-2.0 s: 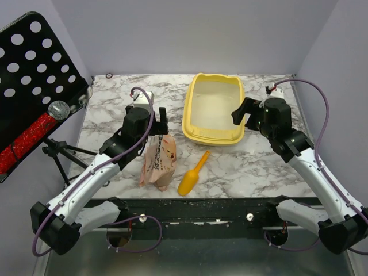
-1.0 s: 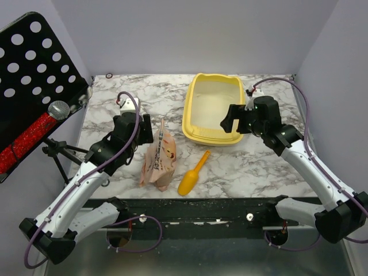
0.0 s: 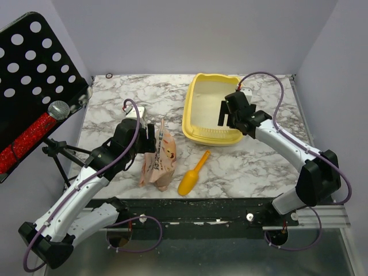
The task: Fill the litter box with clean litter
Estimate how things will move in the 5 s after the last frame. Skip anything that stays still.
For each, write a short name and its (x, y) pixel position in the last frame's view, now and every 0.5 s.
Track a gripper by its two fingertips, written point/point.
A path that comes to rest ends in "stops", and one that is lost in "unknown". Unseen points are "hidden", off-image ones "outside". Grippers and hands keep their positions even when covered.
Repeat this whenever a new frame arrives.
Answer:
yellow litter box: (213, 109) (213, 109) (213, 109) (207, 109) (206, 105) (206, 105) (206, 105) (206, 105) (219, 93) stops
robot's left gripper: (140, 138)/(155, 140) (145, 136)/(160, 138) (147, 136)/(162, 139) (146, 137)/(161, 141) (145, 137)/(160, 140) (144, 136)/(160, 139) (142, 136)/(158, 139) (141, 136)/(157, 139) stops
robot's right gripper: (224, 120)/(243, 122) (232, 118)/(250, 122) (230, 118)/(244, 118) (229, 111)/(236, 109) (220, 80)/(226, 75) (219, 85)/(228, 80) (200, 148)/(201, 147) (190, 145)/(190, 145) (211, 120)/(212, 120) (200, 148)/(206, 145) (198, 157)/(204, 154)

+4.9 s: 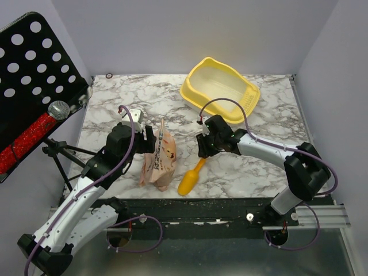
orange plastic scoop: (193, 174) (194, 175) (222, 173) (228, 166) (247, 150) (255, 143) stops
pink cat litter bag: (159, 160) (159, 160) (159, 160) (159, 160) (159, 160) (159, 160) (159, 160) (159, 160) (161, 161) (170, 156) (193, 146)
robot's left gripper: (139, 135)/(155, 137) (139, 135)/(155, 137) (138, 134)/(154, 136) (138, 134)/(154, 136) (138, 134)/(154, 137) (138, 134)/(155, 137) (146, 140)/(163, 142) (146, 153)/(160, 154) (158, 162)/(162, 163) (170, 152)/(170, 152) (192, 135)/(192, 135)
robot's right gripper: (199, 156)/(204, 153) (198, 159)/(204, 156) (201, 158)/(205, 157) (218, 146)/(218, 146) (257, 126)/(257, 126) (270, 129)/(273, 132) (266, 117)/(275, 127) (242, 108)/(255, 113) (236, 114)/(248, 117) (236, 112)/(248, 115) (240, 107)/(252, 109)

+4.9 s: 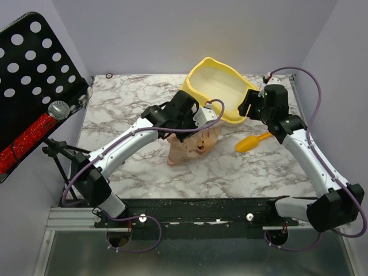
pink cat litter bag: (192, 145) (197, 153) (196, 151) stops
long beige bag clip: hidden (209, 145) (209, 145) (208, 145) (209, 144) (214, 140) (235, 138) hidden (263, 160) stops
robot's left gripper: (190, 135)/(190, 135) (185, 138)/(185, 140) (166, 115)/(175, 122) (151, 133)/(164, 138) (149, 131)/(163, 136) (149, 131)/(163, 136) (149, 131)/(163, 136) (149, 131)/(162, 135) (150, 132)/(163, 136) (148, 118)/(163, 119) (156, 130)/(165, 126)
robot's right gripper: (239, 107)/(252, 109) (225, 128)/(237, 126) (212, 133)/(221, 123) (207, 145)/(214, 131) (206, 150)/(211, 137) (212, 141)/(212, 141) (238, 121)/(238, 121) (268, 146)/(268, 146) (263, 153)/(268, 160) (260, 134)/(271, 144) (251, 128)/(262, 134)

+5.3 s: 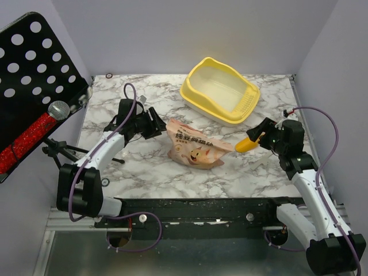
robot's left gripper: (162, 132)/(170, 127) (167, 123)/(174, 119) (176, 120)/(179, 117) (177, 119)/(179, 117) (177, 119)/(180, 117) (177, 118)/(179, 116) (181, 119)/(186, 119) (175, 124)/(184, 128) (168, 126)/(178, 134) (177, 133)/(184, 145) (182, 136)/(189, 149)
robot's right gripper: (248, 131)/(260, 137) (246, 132)/(257, 136) (222, 125)/(232, 124) (202, 121)/(209, 110) (196, 128)/(198, 115) (196, 132)/(196, 131) (198, 129)/(198, 129) (200, 134)/(200, 134) (197, 143)/(197, 143) stops

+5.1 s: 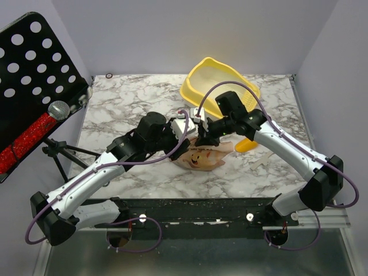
pink cat litter bag: (199, 153) (200, 153) (193, 154) (188, 156) (186, 157) (185, 158) (184, 159) (185, 158) (189, 153) (193, 150) (194, 149)
robot's left gripper: (182, 137)/(188, 149) (185, 142)/(185, 142) (173, 142)/(173, 142) (165, 148)/(165, 148) (166, 149)/(166, 149) (167, 150)/(167, 150) (168, 152)/(168, 152) (168, 151)/(168, 151) (176, 140)/(176, 140) (177, 136)/(177, 136) (177, 136)/(177, 136)
robot's right gripper: (195, 144)/(195, 144) (196, 144)/(196, 144) (204, 139)/(207, 125) (202, 138)/(205, 126) (198, 142)/(198, 129) (199, 150)/(198, 137) (200, 158)/(199, 150) (201, 146)/(201, 146) (209, 131)/(209, 131) (212, 131)/(212, 131) (229, 113)/(245, 109)

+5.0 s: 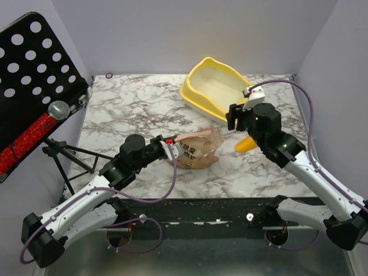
orange plastic scoop: (254, 141) (254, 141) (254, 141) (254, 142) (256, 140) (254, 126) (243, 103) (232, 103) (228, 114) (220, 112) (214, 110)
robot's left gripper: (177, 136)/(177, 136) (171, 125)/(178, 137) (173, 115)/(182, 129) (173, 116)/(183, 129) (173, 116)/(183, 128) (177, 110)/(186, 121) (181, 118)/(189, 128) (190, 119)/(195, 127) (199, 120)/(201, 125) (202, 124)/(201, 129) (203, 127)/(201, 132)
robot's right gripper: (227, 114)/(243, 110) (252, 117)/(267, 125) (261, 128)/(272, 138) (260, 128)/(270, 138) (263, 136)/(263, 136) (270, 112)/(270, 112) (244, 84)/(245, 84) (226, 89)/(225, 88) (231, 111)/(230, 109) (220, 109)/(219, 108) (208, 104)/(207, 103)

